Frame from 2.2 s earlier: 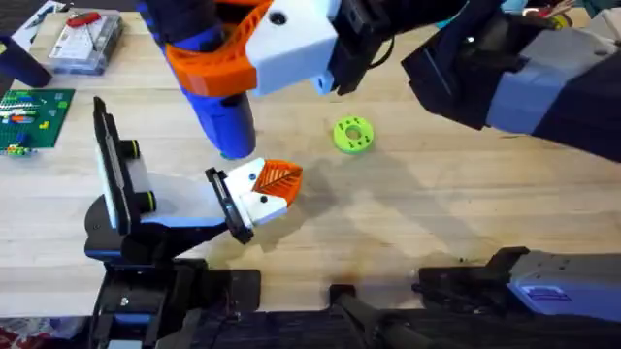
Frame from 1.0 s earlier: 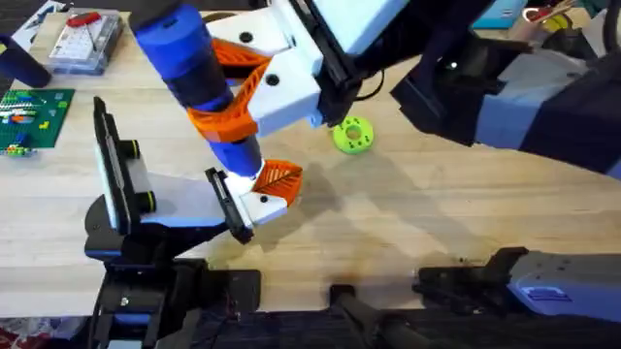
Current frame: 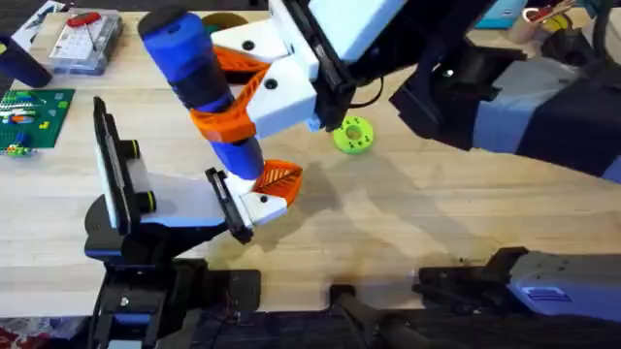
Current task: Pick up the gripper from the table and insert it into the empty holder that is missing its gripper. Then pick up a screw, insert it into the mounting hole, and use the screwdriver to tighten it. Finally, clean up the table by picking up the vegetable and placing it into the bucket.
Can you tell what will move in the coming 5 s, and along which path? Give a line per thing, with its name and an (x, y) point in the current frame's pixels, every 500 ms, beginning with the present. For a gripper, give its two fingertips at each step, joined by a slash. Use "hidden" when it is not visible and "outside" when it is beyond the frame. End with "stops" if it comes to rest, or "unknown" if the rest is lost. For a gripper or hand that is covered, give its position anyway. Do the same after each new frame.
robot's right gripper: (184, 106)/(184, 106) (185, 107)/(185, 107) (183, 106)/(183, 106) (183, 105)/(183, 105) (183, 106)/(183, 106) (184, 108)/(184, 108) (183, 109)/(183, 109) (188, 118)/(188, 118) (188, 118)/(188, 118) (191, 115)/(191, 115) (194, 107)/(194, 107)

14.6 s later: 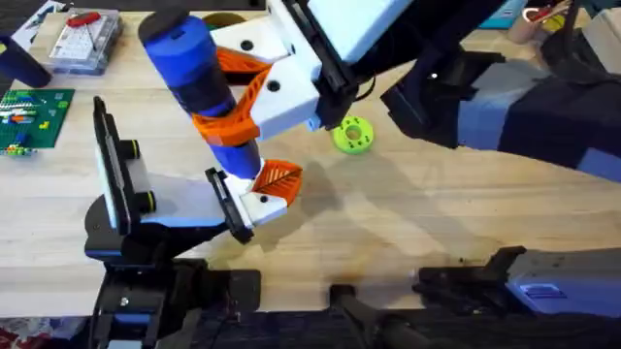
blue electric screwdriver: (204, 96) (197, 72) (241, 57) (262, 53) (293, 58) (370, 48) (405, 86) (408, 100) stops
robot's left gripper: (305, 173)/(305, 173) (305, 173)/(305, 173) (305, 173)/(305, 173) (305, 173)/(305, 173) (305, 173)/(305, 173) (303, 169)/(303, 169) (298, 162)/(298, 162) (288, 149)/(304, 169) (264, 136)/(302, 164) (215, 126)/(266, 131) (183, 122)/(236, 123)
robot's right gripper: (184, 110)/(184, 110) (173, 91)/(173, 91) (192, 38)/(192, 38) (226, 27)/(226, 27) (264, 34)/(264, 34) (364, 26)/(364, 26) (393, 87)/(393, 87) (393, 116)/(392, 92) (402, 63)/(438, 19) (447, 41)/(514, 13) (448, 113)/(507, 94)

